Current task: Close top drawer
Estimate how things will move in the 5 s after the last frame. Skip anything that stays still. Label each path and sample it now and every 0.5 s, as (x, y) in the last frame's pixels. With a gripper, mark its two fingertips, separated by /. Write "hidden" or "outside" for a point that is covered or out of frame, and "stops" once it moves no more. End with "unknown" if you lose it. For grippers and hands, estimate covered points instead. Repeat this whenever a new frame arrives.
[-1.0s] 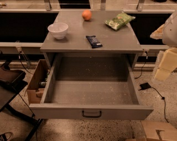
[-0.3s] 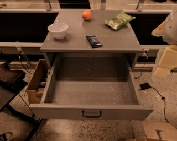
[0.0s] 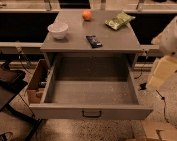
gray drawer with black handle: (91, 88) (91, 88) (91, 88) (91, 88) (91, 88) (91, 88) (91, 86) (91, 83) (91, 79) (91, 72) (91, 70)
robot gripper with yellow fingers: (150, 89)/(152, 42) (141, 110)/(148, 71) (135, 128)/(144, 106) (127, 130)/(135, 116) (119, 133)/(126, 125) (117, 124)/(122, 118) (116, 117)/(122, 111) (114, 110)/(119, 105) (111, 102)/(116, 98) (108, 93)/(113, 89) (106, 89)/(111, 84)

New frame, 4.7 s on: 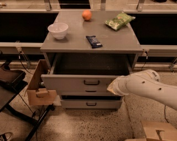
gray drawer with black handle: (91, 70) (91, 70) (91, 69) (91, 67) (92, 65) (92, 63) stops
robot gripper with yellow fingers: (107, 89)/(111, 85) (106, 88)/(110, 84) (105, 86)/(109, 82) (105, 84)/(109, 80) (105, 81)/(109, 77) (104, 78)/(108, 74) (103, 77)/(107, 73) (104, 78)/(108, 74) (103, 81)/(107, 77) (109, 82)/(112, 78) (121, 75)/(124, 71)

